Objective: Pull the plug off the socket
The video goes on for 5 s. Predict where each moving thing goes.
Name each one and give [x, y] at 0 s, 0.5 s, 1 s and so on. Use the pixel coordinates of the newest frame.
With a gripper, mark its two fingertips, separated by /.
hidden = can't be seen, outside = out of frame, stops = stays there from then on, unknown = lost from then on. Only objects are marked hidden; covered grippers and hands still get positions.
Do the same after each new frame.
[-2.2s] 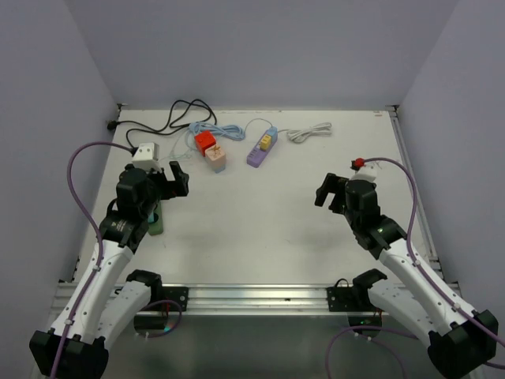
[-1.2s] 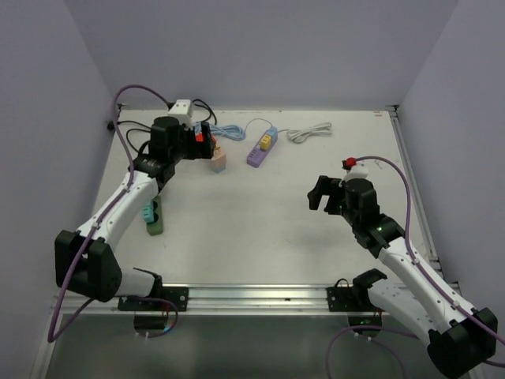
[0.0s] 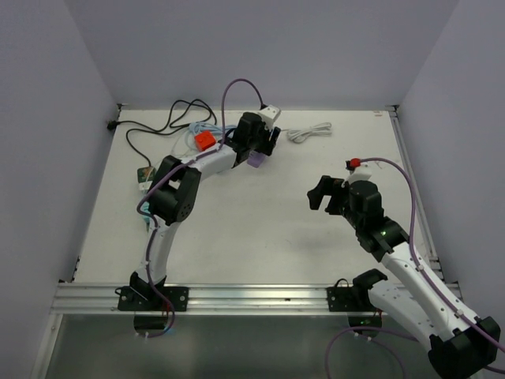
yellow plug: hidden hidden [266, 142] [271, 145] [280, 149] [282, 158] [281, 163] stops
robot's left gripper: [261, 137]/[275, 144] [263, 135]/[268, 138] [261, 137]/[266, 139] [261, 131]/[266, 133] [275, 141]/[279, 142] [278, 154]/[284, 155] [270, 149]/[287, 154] [259, 134]/[279, 143] [261, 131]/[280, 140] [264, 138]/[274, 143] [261, 139]/[271, 144]

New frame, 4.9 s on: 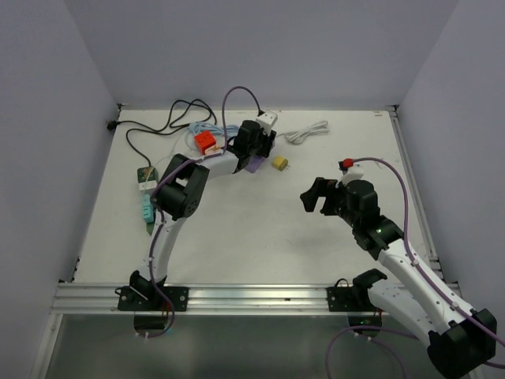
robot's left gripper: [261, 140]/[271, 145] [260, 138]/[271, 143] [258, 137]/[273, 144] [267, 138]/[272, 140] [266, 138]/[271, 140] [258, 132]/[263, 133] [260, 128]/[266, 129] [248, 130]/[259, 132] [242, 140]/[259, 144] [224, 111]/[250, 115] [155, 144]/[186, 142]
robot's right gripper: [301, 195]/[326, 195] [301, 196]/[326, 195] [301, 196]/[325, 195] [301, 196]/[325, 195] [301, 196]/[325, 195] [301, 196]/[325, 195] [301, 196]/[325, 195] [301, 196]/[325, 195] [301, 196]/[325, 195] [291, 203]/[313, 199] [252, 193]/[275, 182]

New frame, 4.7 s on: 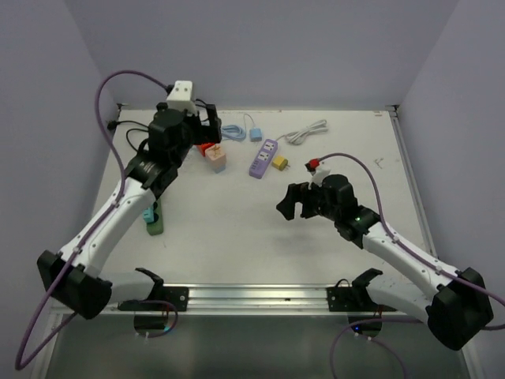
pink cube plug: [215, 156] [215, 156] [215, 156] [215, 158] hidden hidden [241, 197] [248, 213] [251, 216] stops
red cube plug: [205, 142] [205, 142] [205, 142] [204, 143] [207, 151] [212, 162] [228, 186] [235, 202] [239, 205] stops
light blue power strip: [209, 152] [209, 152] [209, 152] [208, 154] [212, 160] [219, 170] [234, 196] [240, 212] [243, 216] stops
robot's left gripper: [188, 118]/[219, 120] [147, 161]/[179, 157] [139, 168]/[171, 162] [140, 168]/[172, 163] [141, 168]/[173, 163] [141, 168]/[173, 163] [155, 168]/[186, 167] [196, 175]/[222, 182] [216, 202]/[237, 211] [222, 195]/[242, 202] [224, 193]/[239, 198]
robot's right gripper: [277, 206]/[299, 199] [232, 172]/[255, 161] [208, 163]/[230, 152] [207, 167]/[227, 156] [211, 166]/[224, 158] [223, 177]/[236, 167] [240, 213]/[253, 201] [250, 226]/[260, 213] stops

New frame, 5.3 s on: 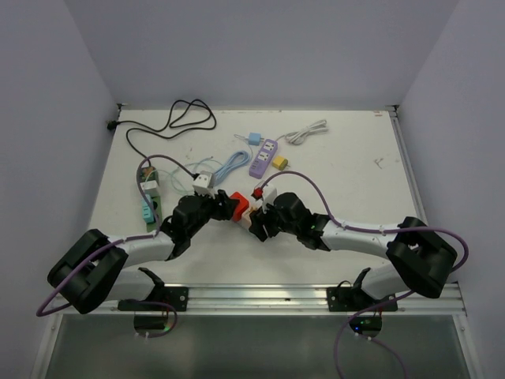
pink cube plug: [251, 216] [251, 216] [249, 217] [250, 216] [252, 211] [280, 196] [299, 182] [297, 176] [294, 171] stops
robot's left gripper: [224, 196]/[238, 199] [224, 197]/[237, 200] [226, 197]/[238, 200] [226, 196]/[238, 200] [227, 197]/[240, 200] [225, 196]/[241, 200] [225, 193]/[242, 197] [220, 189]/[240, 195] [215, 188]/[237, 194] [210, 197]/[232, 203] [195, 197]/[219, 201]
robot's right gripper: [250, 229]/[261, 217] [250, 229]/[261, 218] [249, 232]/[261, 219] [251, 228]/[263, 217] [247, 225]/[259, 212] [281, 208]/[296, 202] [297, 177]/[309, 181] [296, 164]/[307, 170] [294, 160]/[309, 167] [288, 156]/[307, 157] [245, 213]/[263, 197]

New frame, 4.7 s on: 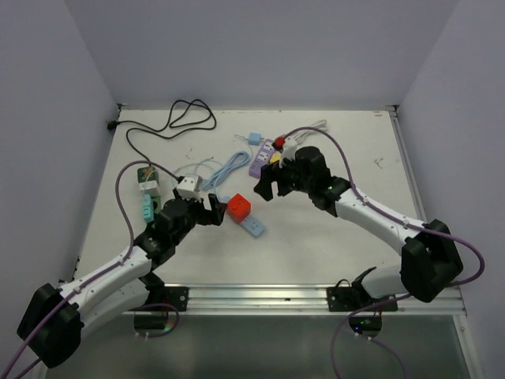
red cube plug: [239, 208] [237, 208] [235, 205] [233, 202] [231, 200] [228, 202] [227, 202] [226, 202] [226, 200] [228, 197] [232, 196]
light blue power strip: [243, 217] [242, 217] [240, 215] [237, 212] [234, 210] [230, 212] [228, 212] [226, 213] [224, 210] [227, 206] [230, 204]
robot's left gripper: [203, 198]/[226, 203] [194, 200]/[218, 203] [193, 203]/[218, 206] [197, 210]/[220, 210] [210, 226]/[229, 226] [219, 228]/[237, 227] [222, 227]/[236, 225] [225, 226]/[234, 223] [224, 220]/[228, 219] [227, 219]/[231, 217] [231, 217]/[235, 215]
robot's right gripper: [256, 188]/[274, 177] [239, 220]/[257, 202] [230, 217]/[248, 200] [232, 213]/[245, 202] [226, 203]/[241, 195] [222, 202]/[238, 197] [222, 203]/[237, 200] [221, 204]/[236, 202] [221, 202]/[236, 200] [224, 201]/[240, 197] [227, 200]/[243, 195]

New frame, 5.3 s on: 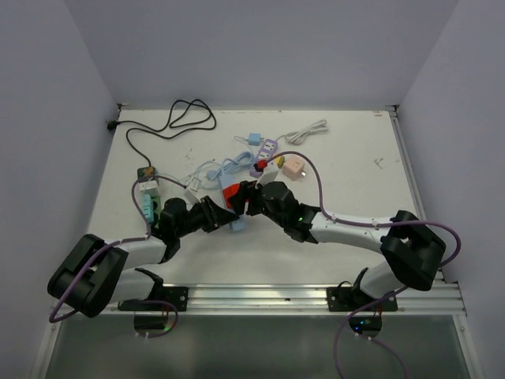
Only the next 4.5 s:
red cube plug: [234, 196] [251, 184] [276, 191] [285, 195] [278, 186] [274, 179] [278, 178] [285, 181] stops
light blue power strip: [232, 204] [215, 204] [209, 185] [210, 168] [207, 175] [205, 179] stops
robot's left gripper: [232, 216]/[236, 215] [218, 221]/[222, 218] [210, 196]/[215, 193] [203, 168]/[219, 160] [185, 162]/[205, 153] [164, 146]/[190, 143] [164, 170]/[191, 170] [162, 170]/[190, 169] [148, 180]/[176, 175] [139, 194]/[167, 188]
robot's right gripper: [230, 198]/[246, 194] [240, 185]/[255, 184] [271, 193]/[284, 195] [280, 196]/[293, 199] [276, 188]/[289, 192] [269, 176]/[281, 183] [272, 174]/[289, 184] [283, 176]/[300, 186] [287, 169]/[304, 175] [287, 183]/[305, 187]

